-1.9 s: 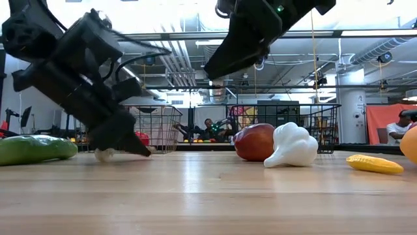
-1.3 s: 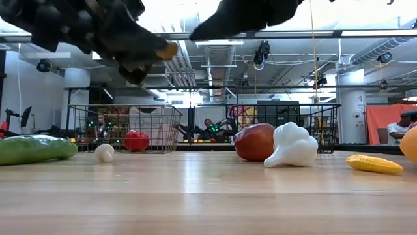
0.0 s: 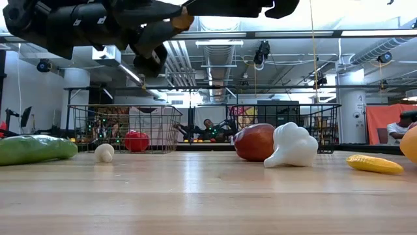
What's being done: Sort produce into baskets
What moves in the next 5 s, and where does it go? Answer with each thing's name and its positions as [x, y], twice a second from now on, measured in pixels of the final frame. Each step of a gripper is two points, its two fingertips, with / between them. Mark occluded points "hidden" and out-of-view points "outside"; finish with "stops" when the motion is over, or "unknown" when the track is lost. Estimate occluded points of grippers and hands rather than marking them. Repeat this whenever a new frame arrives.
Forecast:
small brown potato: [183, 19] [183, 18] [184, 19] [183, 19] [184, 17] [184, 15] [184, 15] [189, 9] [195, 1] hidden hidden
robot's left gripper: [184, 20]/[180, 12] [185, 21]/[181, 12] [185, 22]/[182, 13] [185, 22]/[181, 12] [185, 19]/[181, 11] [187, 17]/[183, 8] [187, 18]/[183, 8] [187, 40]/[177, 17] [180, 83]/[174, 65] [189, 80]/[187, 68] [189, 83]/[189, 74]
robot's right gripper: [189, 11]/[185, 10] [189, 12]/[185, 10] [188, 12]/[186, 11] [187, 11]/[187, 11] [189, 13]/[186, 11] [188, 12]/[185, 9] [187, 11]/[186, 10] [189, 8]/[188, 7] [203, 6]/[204, 6] [265, 79]/[266, 79] [287, 117]/[288, 117]

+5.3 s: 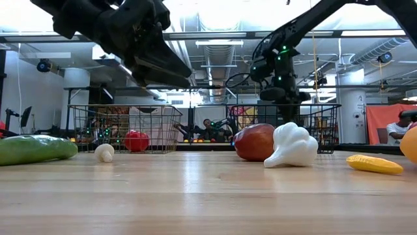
robot's left gripper: [188, 85]/[188, 75] [187, 85]/[188, 76] [187, 85]/[188, 76] [187, 85]/[188, 76] [187, 85]/[188, 76] [187, 85]/[188, 76] [187, 86]/[188, 76] [191, 80]/[192, 69] [192, 78]/[193, 68] [192, 78]/[193, 68] [193, 86]/[195, 77]
robot's right gripper: [289, 124]/[290, 124] [287, 125]/[288, 125] [283, 125]/[288, 125] [280, 125]/[287, 125] [276, 124]/[285, 124] [267, 105]/[276, 108] [275, 58]/[275, 65] [323, 106]/[310, 107] [307, 133]/[292, 127] [310, 155]/[293, 147] [305, 153]/[295, 148]

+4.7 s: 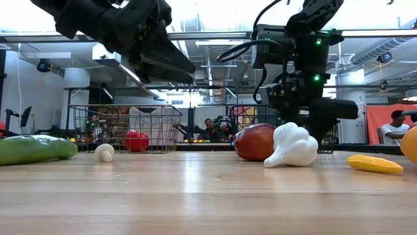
green lime: hidden hidden [265, 75] [224, 42] [226, 51] [228, 60] [228, 64] [224, 59] [221, 55] [219, 53] [213, 52]
robot's left gripper: [192, 81]/[193, 71] [193, 84]/[195, 74] [199, 57]/[199, 44] [202, 42]/[202, 24] [205, 51]/[212, 33] [216, 52]/[222, 33] [224, 60]/[233, 44] [220, 63]/[230, 44] [226, 61]/[237, 43] [229, 58]/[236, 46] [224, 58]/[232, 48]
robot's right gripper: [306, 155]/[291, 148] [303, 141]/[294, 137] [257, 61]/[253, 66] [218, 56]/[220, 49] [217, 68]/[222, 57] [219, 65]/[224, 55] [226, 71]/[231, 60] [228, 69]/[232, 58] [219, 62]/[224, 52] [217, 60]/[222, 50] [217, 61]/[228, 48]

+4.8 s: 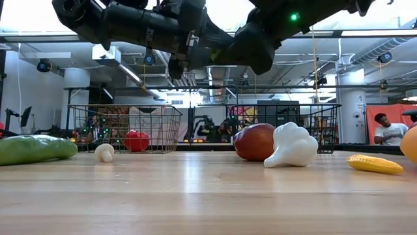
green lime: [219, 52] [205, 51] [179, 67] [150, 89] [121, 110] [110, 122] [99, 135] [90, 144] stops
robot's left gripper: [228, 57]/[236, 46] [212, 58]/[220, 49] [156, 63]/[164, 61] [123, 100]/[130, 102] [118, 116]/[124, 119] [116, 115]/[122, 120] [116, 113]/[125, 119] [131, 85]/[137, 86] [129, 73]/[116, 67] [118, 122]/[103, 129] [112, 143]/[96, 153]
robot's right gripper: [216, 62]/[224, 50] [219, 55]/[230, 43] [220, 44]/[232, 36] [220, 47]/[232, 40] [220, 50]/[232, 42] [222, 55]/[234, 47] [222, 55]/[234, 47] [224, 59]/[236, 51] [223, 59]/[236, 52] [223, 62]/[234, 54] [224, 64]/[235, 56]

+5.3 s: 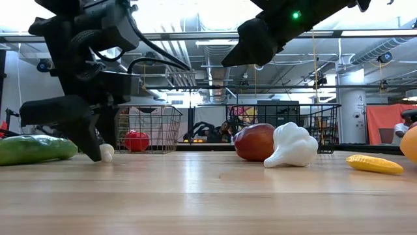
small white mushroom: [104, 153] [106, 153] [139, 128] [180, 87] [192, 69] [192, 67] [192, 67] [207, 61] [231, 77] [257, 98] [282, 119]
robot's left gripper: [112, 150]/[97, 160] [107, 153]/[100, 158] [132, 137]/[129, 138] [188, 80]/[188, 79] [196, 67]/[196, 65] [195, 67]/[195, 65] [194, 68]/[195, 65] [166, 97]/[166, 97] [114, 105]/[112, 105] [144, 92]/[149, 91] [144, 81]/[147, 77]
robot's right gripper: [224, 64]/[235, 56] [224, 64]/[235, 56] [217, 63]/[226, 59] [197, 65]/[202, 63] [198, 64]/[201, 63] [199, 62]/[200, 62] [200, 62]/[200, 62] [213, 59]/[213, 59] [252, 70]/[252, 70] [288, 106]/[288, 106] [282, 113]/[282, 113]

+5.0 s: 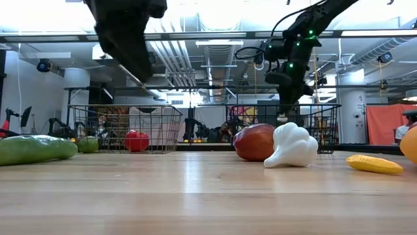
white garlic bulb: [293, 146] [293, 146] [293, 146] [293, 146] [293, 146] [293, 146] [293, 146] [296, 146] [299, 146] [266, 120] [208, 78]
robot's left gripper: [144, 81]/[147, 77] [127, 89]/[128, 91] [100, 95]/[99, 102] [105, 96]/[105, 103] [142, 89]/[142, 93] [189, 84]/[191, 84] [253, 115]/[271, 115] [272, 162]/[292, 168] [282, 171]/[284, 171] [258, 110]/[258, 110] [182, 59]/[182, 59]
robot's right gripper: [282, 113]/[282, 113] [282, 114]/[282, 114] [279, 113]/[282, 114] [276, 97]/[281, 99] [274, 51]/[276, 56] [310, 59]/[302, 69] [312, 44]/[305, 58] [313, 45]/[305, 59] [313, 49]/[307, 63] [312, 60]/[305, 70] [305, 63]/[300, 70]

